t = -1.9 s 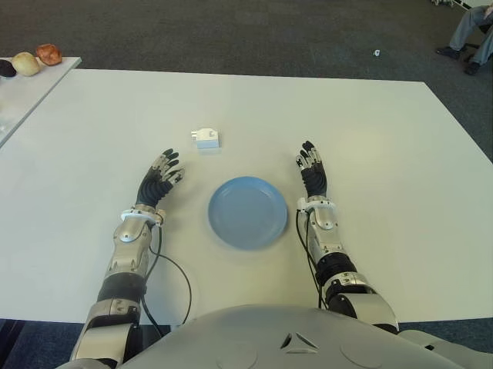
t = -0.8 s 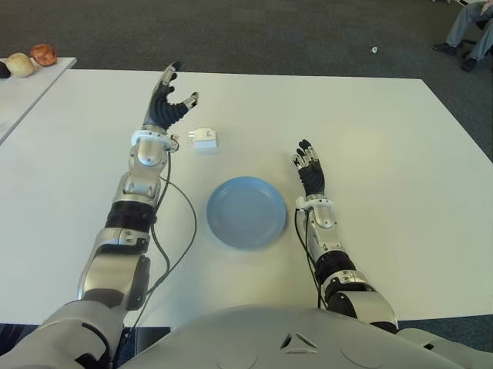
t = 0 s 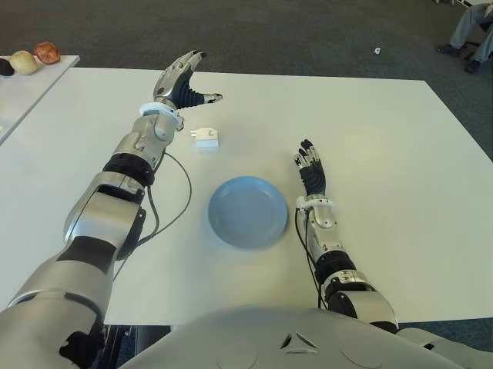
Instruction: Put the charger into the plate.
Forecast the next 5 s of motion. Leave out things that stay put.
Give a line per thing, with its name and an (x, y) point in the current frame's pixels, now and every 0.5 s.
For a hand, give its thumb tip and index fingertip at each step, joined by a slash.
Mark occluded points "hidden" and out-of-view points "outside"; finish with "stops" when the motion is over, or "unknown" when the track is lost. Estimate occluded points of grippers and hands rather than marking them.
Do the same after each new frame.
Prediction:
white charger: (206, 138) (206, 138) (206, 138) (206, 138) (206, 138) (207, 139) (207, 139) (206, 141) (205, 142) (199, 143) (179, 145)
left robot hand: (222, 97)/(205, 55) (224, 117)/(216, 78) (224, 133)/(220, 97) (218, 143)/(213, 110) (214, 151)/(207, 121) (215, 153)/(205, 127) (213, 153)/(204, 129) (205, 158)/(202, 132) (197, 162)/(199, 135) (182, 165)/(192, 137) (148, 165)/(171, 140)
right robot hand: (297, 157)/(303, 143) (297, 158)/(303, 144) (298, 160)/(304, 145) (298, 161)/(304, 146) (299, 163)/(305, 148) (299, 164)/(305, 149) (301, 166)/(307, 151) (302, 167)/(307, 152) (303, 168)/(308, 154) stops

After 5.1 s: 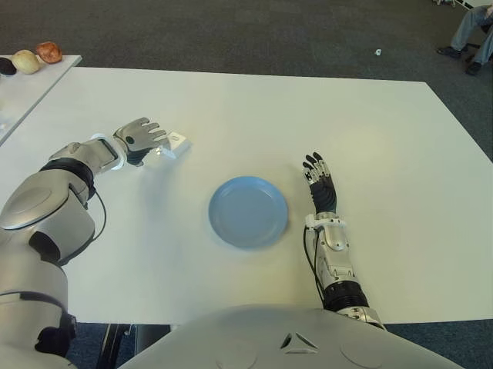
left robot hand: (142, 165)/(167, 141) (136, 170)/(164, 145) (130, 175)/(161, 150) (125, 180)/(158, 153) (127, 183)/(160, 154) (137, 181)/(169, 149) (183, 154)/(197, 122) (197, 151)/(202, 121) (207, 155)/(209, 129) (204, 157)/(206, 131) (197, 159)/(200, 132)

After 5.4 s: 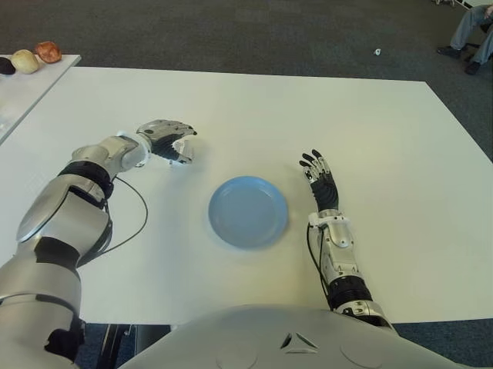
left robot hand: (191, 161)/(196, 134) (182, 164)/(189, 135) (172, 166)/(182, 137) (166, 168)/(177, 138) (169, 168)/(181, 138) (172, 168)/(184, 138) (174, 168)/(185, 138) (175, 168)/(186, 138) (178, 167)/(187, 138) (184, 165)/(189, 136) (188, 163)/(191, 134)

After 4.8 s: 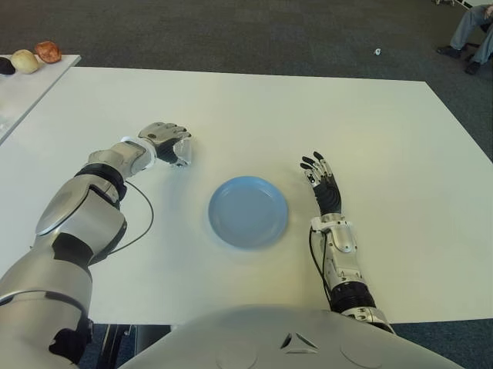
white charger: (180, 152) (180, 152) (180, 152) (180, 152) (180, 152) (180, 152) (179, 153) (179, 153) (177, 156) (175, 160) (177, 163)
left robot hand: (187, 164)/(190, 135) (189, 162)/(191, 133) (189, 163)/(190, 135) (192, 166)/(189, 139) (192, 166)/(189, 140) (191, 166)/(189, 140) (191, 166)/(189, 141) (191, 167)/(188, 141) (191, 168)/(186, 144) (193, 170)/(182, 149) (197, 171)/(183, 151)
right robot hand: (307, 172)/(303, 158) (307, 173)/(303, 158) (308, 175)/(304, 160) (310, 180)/(307, 165) (315, 188)/(312, 172) (318, 194)/(315, 178) (319, 196)/(316, 180) (319, 196)/(316, 180) (320, 194)/(319, 180) (321, 191)/(324, 180) (321, 189)/(326, 179)

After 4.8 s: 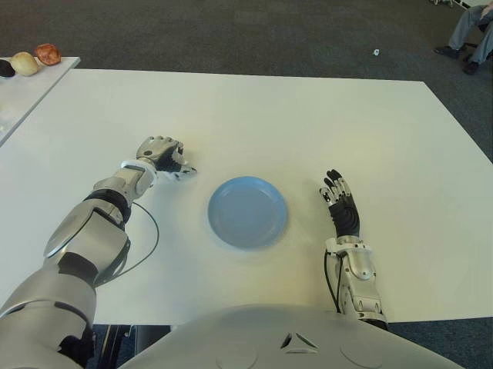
white charger: (176, 162) (179, 163) (182, 164) (183, 162) (192, 149) (210, 138) (226, 139) (244, 156) (267, 177) (264, 188) (241, 200)
left robot hand: (196, 171)/(182, 150) (199, 171)/(185, 151) (202, 171)/(189, 152) (204, 170)/(190, 151) (211, 160)/(199, 139) (228, 152)/(221, 126) (242, 157)/(240, 126) (259, 178)/(260, 143) (283, 204)/(287, 165) (277, 214)/(285, 176) (253, 225)/(280, 185)
right robot hand: (321, 190)/(326, 179) (320, 188)/(325, 178) (318, 184)/(324, 172) (314, 186)/(325, 170) (315, 187)/(326, 168) (315, 185)/(325, 165) (315, 182)/(324, 162) (315, 181)/(325, 162) (312, 178)/(322, 160) stops

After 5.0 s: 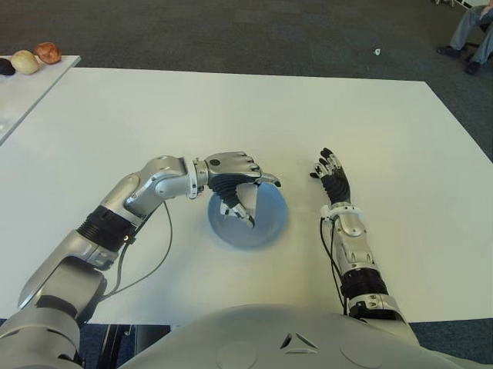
white charger: (241, 200) (242, 219) (247, 215) stops
left robot hand: (253, 225)/(280, 185) (258, 225)/(285, 184) (260, 222)/(287, 181) (261, 204)/(287, 163) (263, 186)/(287, 144) (247, 132)/(255, 88) (210, 106)/(196, 65) (194, 137)/(169, 101) (191, 171)/(167, 146) (190, 175)/(170, 154) (189, 171)/(173, 152)

